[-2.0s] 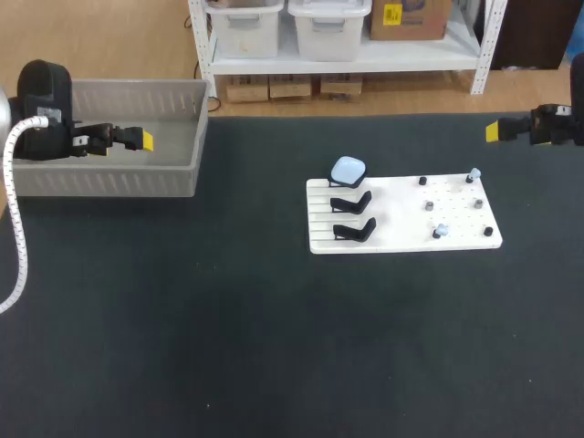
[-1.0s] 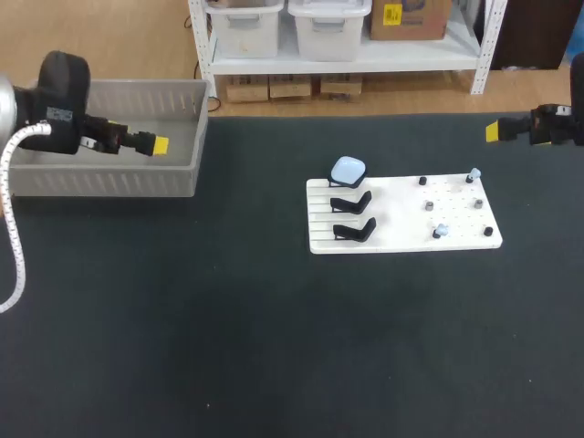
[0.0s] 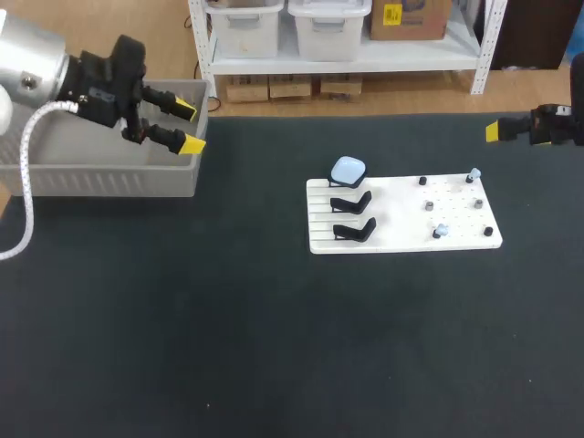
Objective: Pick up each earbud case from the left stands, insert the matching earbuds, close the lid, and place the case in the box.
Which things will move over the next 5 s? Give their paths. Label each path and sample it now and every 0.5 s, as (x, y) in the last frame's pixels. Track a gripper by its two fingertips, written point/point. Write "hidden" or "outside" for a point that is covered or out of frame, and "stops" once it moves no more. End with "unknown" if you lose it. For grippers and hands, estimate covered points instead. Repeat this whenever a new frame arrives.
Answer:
robot's left gripper: (192, 115)/(201, 145) (196, 112)/(199, 142) (228, 105)/(225, 144) (258, 119)/(252, 154) (262, 120)/(254, 154) (280, 132)/(272, 168) (306, 133)/(298, 168) (311, 146)/(305, 176) (318, 155)/(314, 177) (326, 158)/(323, 176) (334, 159)/(330, 177)

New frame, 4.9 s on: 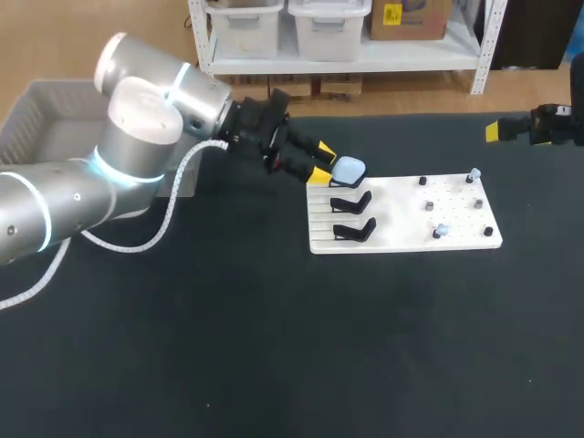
light blue earbud case: (348, 171) (348, 171) (348, 171) (348, 171) (348, 171) (348, 171) (348, 171) (348, 171) (348, 168) (344, 153) (334, 135)
robot's left gripper: (333, 159)/(329, 177) (338, 159)/(334, 178) (339, 161)/(336, 178) (343, 162)/(341, 179) (343, 164)/(341, 180) (344, 164)/(342, 180) (345, 165)/(343, 180) (347, 166)/(346, 181) (349, 169)/(348, 179) (348, 161)/(347, 169) (335, 130)/(333, 139)

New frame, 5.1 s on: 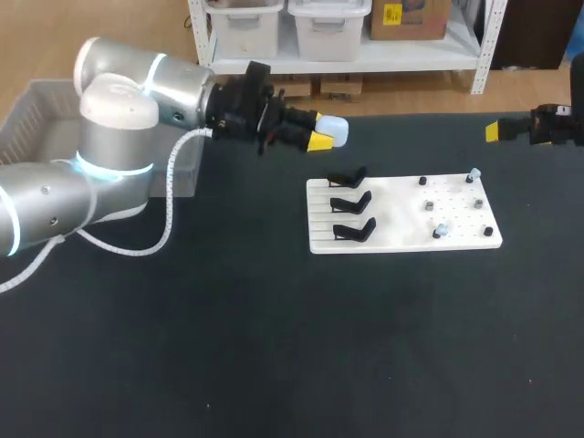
light blue earbud case: (331, 131) (336, 138) (338, 143) (339, 144) (343, 152) (353, 155) stops
robot's left gripper: (335, 130)/(333, 140) (341, 135)/(339, 145) (342, 143)/(341, 153) (342, 143)/(342, 153) (346, 151)/(345, 161) (356, 154)/(356, 164) stops
robot's right gripper: (490, 137)/(530, 139) (489, 137)/(530, 139) (490, 137)/(530, 139) (486, 135)/(527, 137) (446, 158)/(485, 150) (404, 178)/(442, 165) (371, 175)/(410, 164) (350, 169)/(391, 162) (350, 167)/(392, 162) (355, 161)/(397, 158) (360, 143)/(403, 140)

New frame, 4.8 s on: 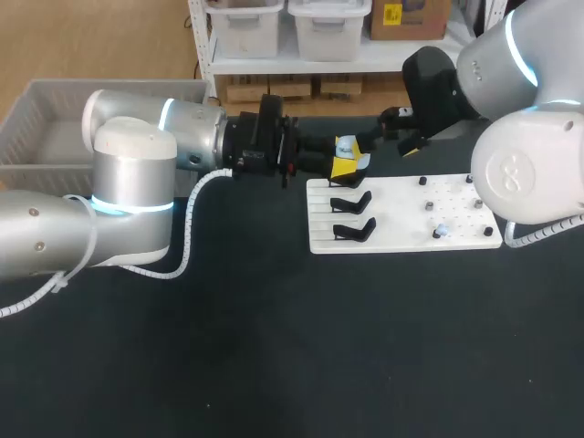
robot's right gripper: (357, 154)/(400, 151) (370, 131)/(413, 120) (433, 151)/(481, 130) (459, 163)/(508, 140) (458, 179)/(503, 158) (464, 178)/(494, 162) (469, 179)/(486, 169) (469, 180)/(485, 171) (470, 180)/(483, 173) stops

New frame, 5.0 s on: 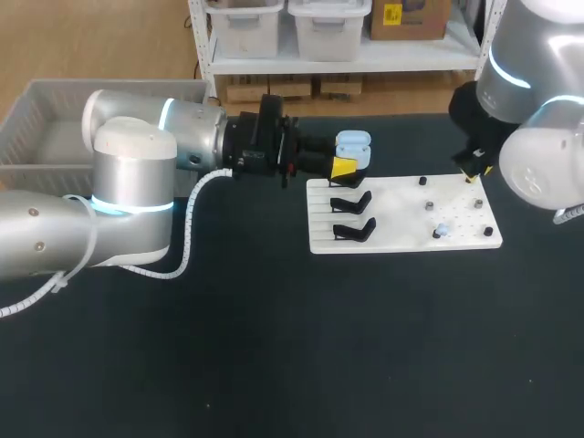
light blue earbud case: (353, 151) (353, 151) (353, 151) (359, 154) (364, 158) (368, 161) (370, 162) (370, 162) stops
light blue earbud: hidden hidden (435, 164) (424, 157) (412, 150) (403, 146) (396, 147) (387, 147) (383, 150) (379, 153) (376, 156)
robot's left gripper: (356, 153)/(355, 163) (356, 153)/(355, 163) (356, 153)/(355, 163) (356, 153)/(355, 163) (367, 159)/(366, 170) (373, 165)/(372, 176) (374, 163)/(372, 174) (374, 164)/(373, 175) stops
robot's right gripper: (472, 178)/(479, 173) (464, 170)/(472, 165) (431, 167)/(442, 165) (430, 170)/(442, 167) (417, 153)/(429, 153) (398, 146)/(410, 149) (396, 150)/(407, 152) (387, 150)/(397, 154) (378, 151)/(387, 155) (378, 153)/(386, 157) (377, 156)/(386, 161)

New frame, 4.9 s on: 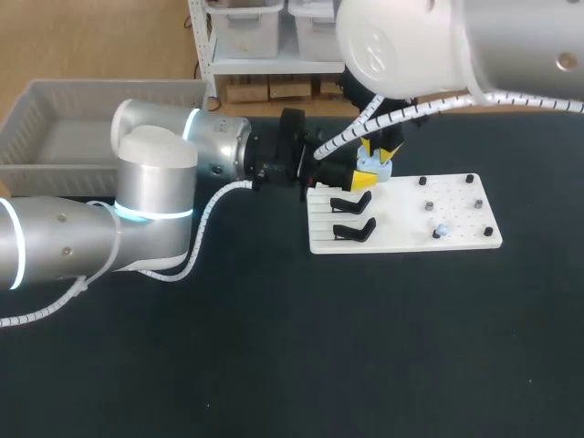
light blue earbud: (442, 230) (442, 230) (442, 230) (442, 230) (442, 230) (442, 230) (442, 230) (442, 230) (442, 230) (442, 230) (441, 216)
robot's right gripper: (377, 156)/(385, 161) (379, 155)/(387, 160) (379, 158)/(388, 163) (381, 148)/(424, 168) (422, 186)/(460, 197) (430, 213)/(458, 221) (434, 228)/(459, 235) (431, 231)/(452, 237) (433, 229)/(451, 235) (437, 233)/(447, 236) (437, 224)/(448, 227)

